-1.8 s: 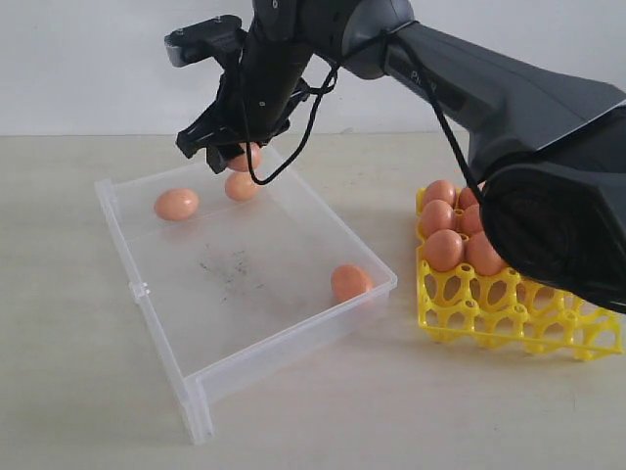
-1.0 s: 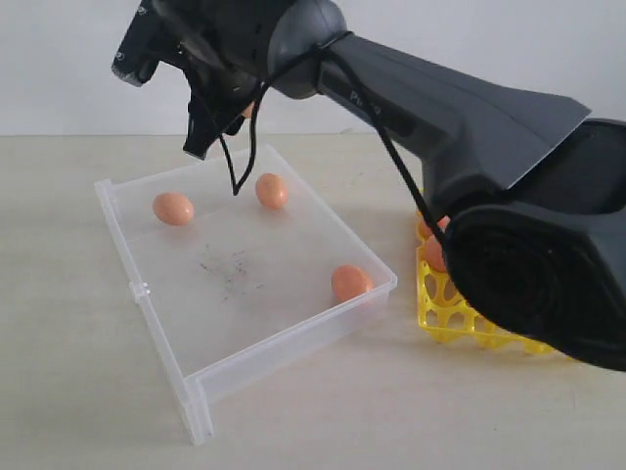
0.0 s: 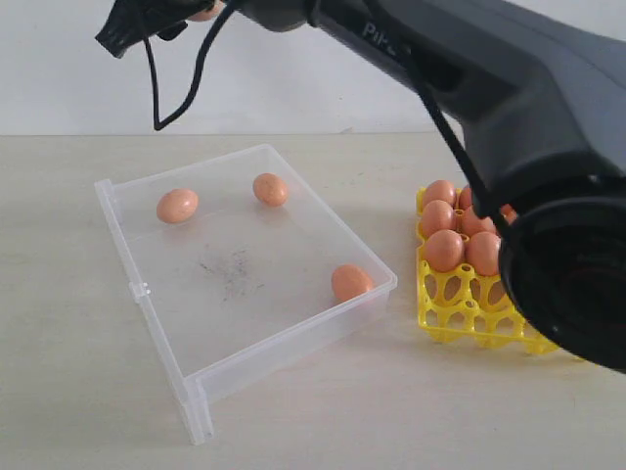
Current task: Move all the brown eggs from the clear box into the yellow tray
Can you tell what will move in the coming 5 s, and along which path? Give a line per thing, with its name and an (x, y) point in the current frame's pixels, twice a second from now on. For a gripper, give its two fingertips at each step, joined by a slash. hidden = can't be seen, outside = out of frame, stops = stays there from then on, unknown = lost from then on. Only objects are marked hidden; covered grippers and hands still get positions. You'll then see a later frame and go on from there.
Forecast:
brown egg: (203, 8) hidden hidden hidden hidden hidden hidden (468, 185) (447, 254) (444, 282) (447, 270)
brown egg: (177, 206) (231, 209) (285, 211) (289, 215) (293, 218) stops
robot's right gripper: (170, 9)/outside outside outside outside outside (623, 8)/outside (532, 104)/(575, 104) (438, 196)/(469, 184) (423, 270)/(441, 251) (417, 290)/(435, 273) (420, 274)/(441, 257)

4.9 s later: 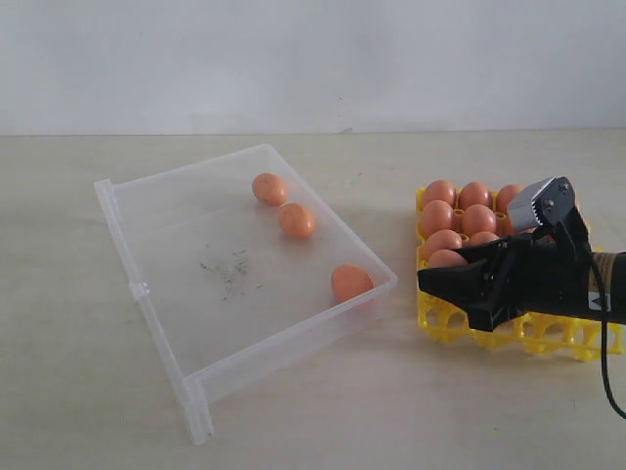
robot's right gripper: (421, 278)/(441, 261) (421, 274)/(441, 258) (403, 283)/(424, 266) (404, 287)/(432, 267) (423, 244)/(444, 232) (329, 187)/(329, 187) (360, 124)/(360, 124) (332, 230)/(359, 219) (306, 275)/(335, 252) (338, 296)/(363, 270) (332, 299)/(354, 275)

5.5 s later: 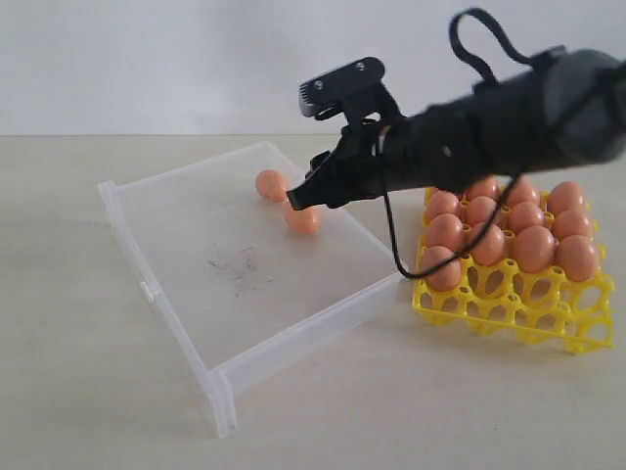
brown egg: hidden (487, 221) (487, 253) (488, 258) (481, 264) (486, 272) stops
robot's right gripper: (312, 185)/(343, 169) (483, 236)/(521, 234) (465, 269)/(500, 263) (465, 274)/(499, 267) (457, 271)/(493, 261) (468, 197)/(515, 187) (425, 190)/(426, 190) (475, 303)/(476, 303) (496, 272)/(497, 272) (493, 282)/(494, 282) (365, 201)/(366, 200)

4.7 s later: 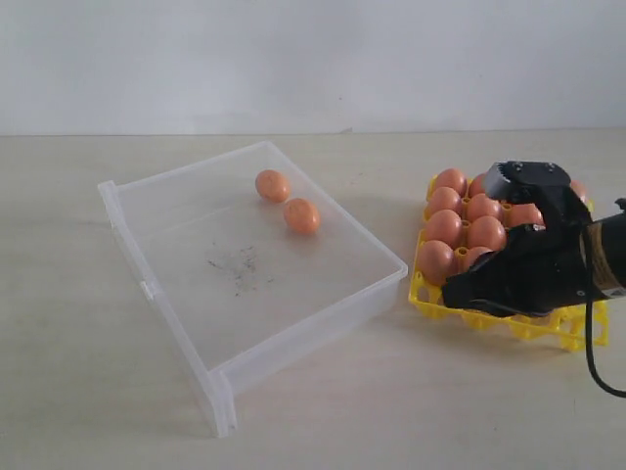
brown egg: (301, 216) (301, 216) (301, 216) (301, 216) (301, 216) (301, 216) (301, 216) (300, 220) hidden hidden (453, 186)
robot's right gripper: (448, 293)/(449, 293) (324, 177)/(325, 176) (274, 178)/(288, 161) (328, 139)/(328, 138) (284, 201)/(313, 182) (274, 218)/(302, 198) (277, 214)/(305, 193) (281, 230)/(307, 210) (279, 222)/(302, 205) (257, 195)/(283, 183) (315, 179)/(345, 161)

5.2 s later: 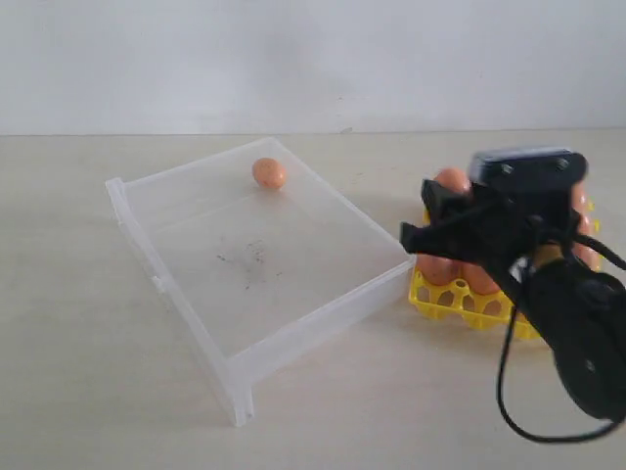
brown egg: (436, 263) (436, 263) (429, 261) (418, 258) stops
brown egg: (483, 270) (483, 270) (473, 269) (460, 268) stops
brown egg: (453, 186) (526, 252) (504, 244) (500, 272) (502, 276) (509, 281) stops
brown egg: (269, 173) (269, 173) (264, 173) (256, 173) stops
clear plastic box: (258, 267) (258, 267) (252, 266) (244, 264) stops
yellow egg tray: (510, 266) (510, 266) (503, 266) (493, 266) stops
robot's right gripper: (427, 191)/(467, 186) (531, 240)/(572, 248) (482, 247)/(519, 254) (480, 271)/(517, 275) (476, 275)/(519, 275) (488, 216)/(544, 215) (553, 291)/(553, 291) (504, 282)/(504, 282) (499, 318)/(499, 318) (503, 279)/(503, 279) (496, 311)/(496, 311)

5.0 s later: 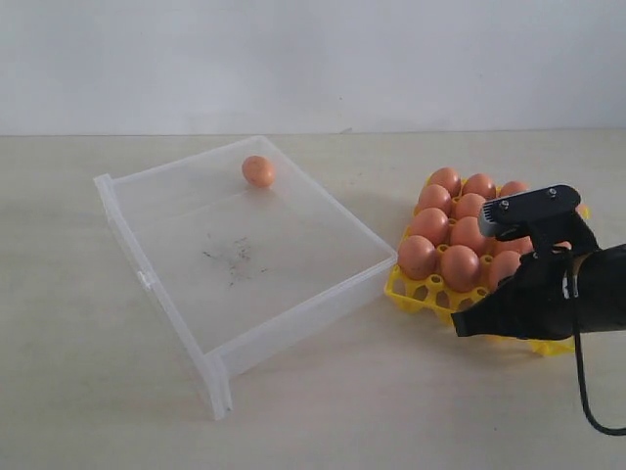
brown egg: (418, 258) (418, 258) (418, 258) (418, 258) (418, 258) (418, 258) (418, 258) (418, 258) (421, 261) (426, 266) (428, 269)
brown egg: (460, 268) (460, 268) (460, 268) (460, 268) (460, 268) (460, 268) (460, 268) (460, 268) (465, 271) (471, 275) (474, 277)
brown egg: (508, 277) (508, 277) (509, 278) (510, 278) (510, 278) (510, 278) (510, 278) (510, 278) (515, 279) (521, 281) (524, 282)
brown egg: (258, 171) (258, 171) (258, 171) (258, 171) (258, 171) (258, 173) (259, 177) (258, 173) (265, 180) (273, 191) (278, 197)
clear plastic box: (244, 264) (244, 264) (244, 264) (244, 264) (244, 264) (244, 264) (244, 264) (244, 264) (246, 278) (249, 294) (250, 305)
robot's right gripper: (496, 311)/(496, 311) (501, 267)/(501, 267) (499, 307)/(499, 307) (413, 171)/(413, 171) (260, 112)/(265, 110) (237, 172)/(266, 156) (236, 189)/(263, 170) (219, 177)/(219, 177) (311, 238)/(311, 238) (325, 344)/(325, 344) (303, 300)/(303, 300)

